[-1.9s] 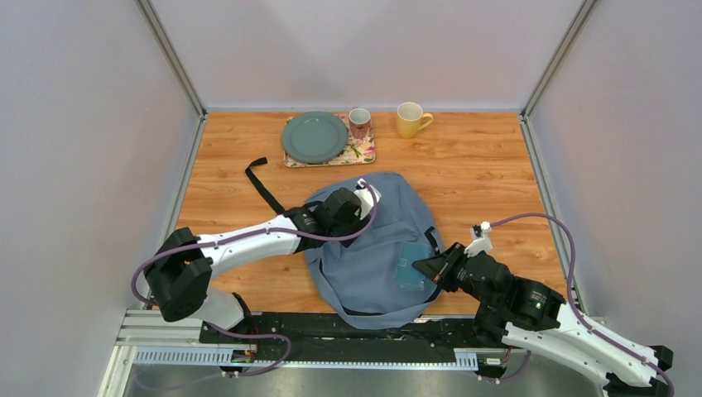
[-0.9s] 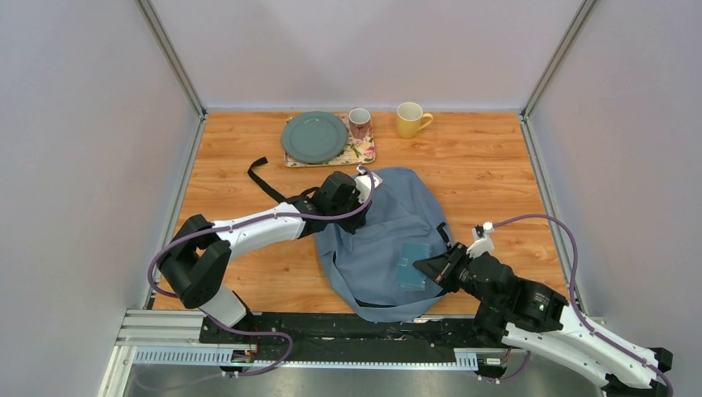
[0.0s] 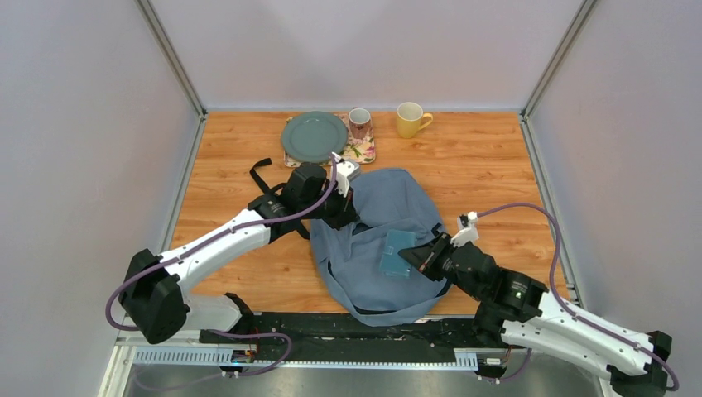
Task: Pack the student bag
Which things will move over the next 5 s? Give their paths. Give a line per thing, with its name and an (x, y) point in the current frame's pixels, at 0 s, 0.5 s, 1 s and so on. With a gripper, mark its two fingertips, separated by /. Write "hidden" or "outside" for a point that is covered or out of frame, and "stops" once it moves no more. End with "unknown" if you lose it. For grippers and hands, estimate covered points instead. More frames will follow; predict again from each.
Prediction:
teal wallet: (398, 252) (386, 257) (376, 261) (377, 259) (377, 256) (377, 249) (376, 242) (374, 242) (371, 243) (373, 232) (378, 224)
robot's left gripper: (359, 218)/(359, 218) (360, 220)/(360, 220) (362, 215)/(362, 215) (351, 213)/(366, 225) (357, 219)/(371, 237) (359, 224)/(361, 226) (359, 222)/(359, 222) (358, 211)/(358, 211) (359, 213)/(359, 213) (360, 223)/(360, 223) (363, 227)/(363, 227)
robot's right gripper: (401, 253)/(402, 253) (379, 229)/(379, 229) (380, 261)/(380, 261) (383, 256)/(383, 256) (380, 255)/(380, 256) (380, 255)/(380, 255) (380, 252)/(380, 252) (379, 231)/(380, 232) (374, 242)/(374, 243) (375, 220)/(375, 220) (372, 213)/(372, 214)

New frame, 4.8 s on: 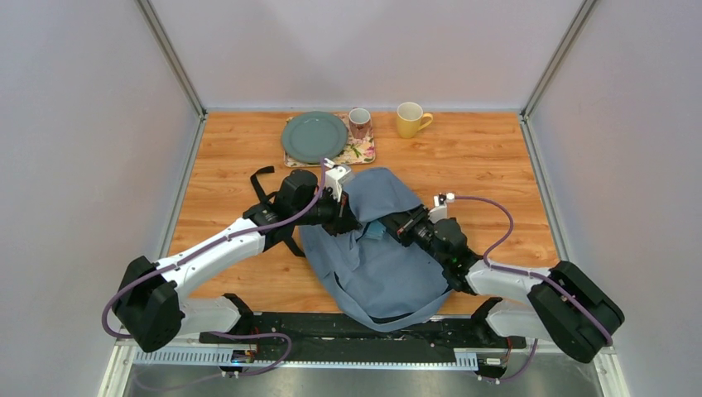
blue backpack: (375, 250) (376, 251) (377, 251) (378, 251) (379, 251) (381, 252) (381, 252) (382, 259) (383, 265) stops
robot's left gripper: (362, 226)/(362, 226) (361, 227)/(361, 227) (356, 229)/(356, 229) (355, 228)/(355, 228) (344, 231)/(355, 237) (349, 246)/(358, 258) (349, 249)/(358, 259) (362, 267)/(362, 267) (359, 271)/(359, 271) (350, 269)/(353, 282) (343, 259)/(351, 269)
robot's right gripper: (377, 213)/(378, 213) (359, 216)/(362, 219) (376, 226)/(385, 231) (356, 227)/(360, 228) (366, 229)/(383, 230) (398, 220)/(415, 223) (407, 226)/(424, 230) (401, 232)/(417, 235) (375, 229)/(390, 230) (379, 265)/(387, 264) (376, 288)/(385, 286)

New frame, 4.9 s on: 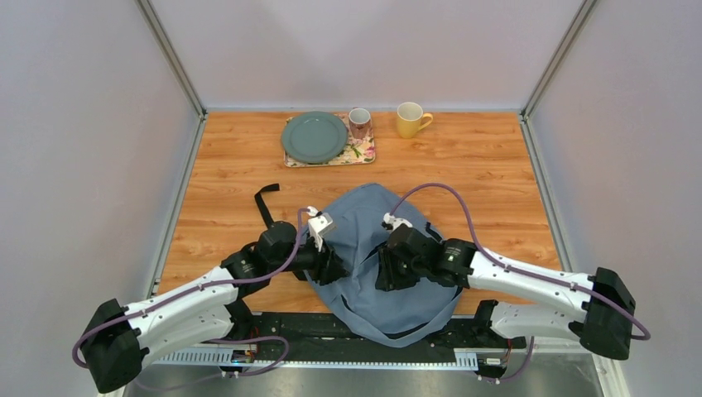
robot's left gripper: (343, 261)/(350, 272) (343, 258)/(352, 265) (344, 263)/(352, 269) (333, 271)/(343, 276) (326, 269)/(337, 273) (326, 291)/(336, 287) (337, 290)/(347, 284) (343, 290)/(352, 285) (356, 280)/(356, 280) (361, 274)/(361, 274) (361, 274)/(361, 274)
robot's right gripper: (377, 285)/(385, 283) (378, 243)/(389, 242) (361, 253)/(371, 250) (359, 270)/(368, 266) (363, 281)/(370, 277) (371, 291)/(377, 288) (364, 303)/(371, 298) (360, 304)/(368, 300) (356, 302)/(368, 295) (370, 275)/(384, 270) (372, 279)/(386, 275)

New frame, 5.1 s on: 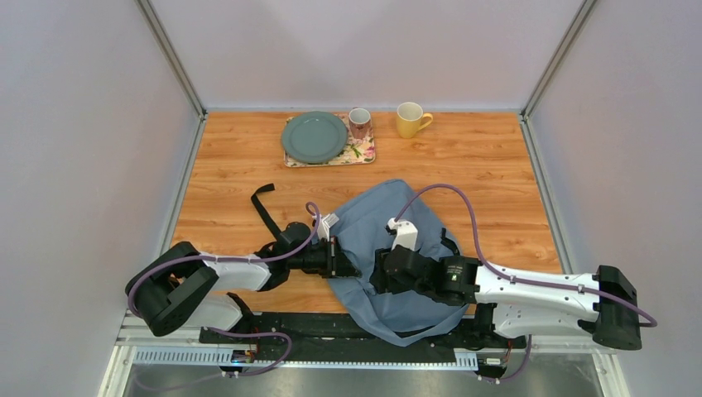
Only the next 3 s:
blue backpack: (396, 263) (396, 263) (396, 263) (395, 262) (386, 252) (377, 233) (374, 228)
robot's left gripper: (361, 273)/(361, 273) (361, 273)/(361, 273) (361, 273)/(361, 273) (361, 271)/(361, 271) (348, 257)/(348, 257) (342, 212)/(342, 212) (306, 197)/(323, 199)
robot's right gripper: (371, 279)/(387, 275) (376, 276)/(387, 278) (385, 277)/(385, 277) (401, 261)/(401, 261) (433, 232)/(433, 232) (427, 216)/(428, 217) (429, 210)/(454, 224)

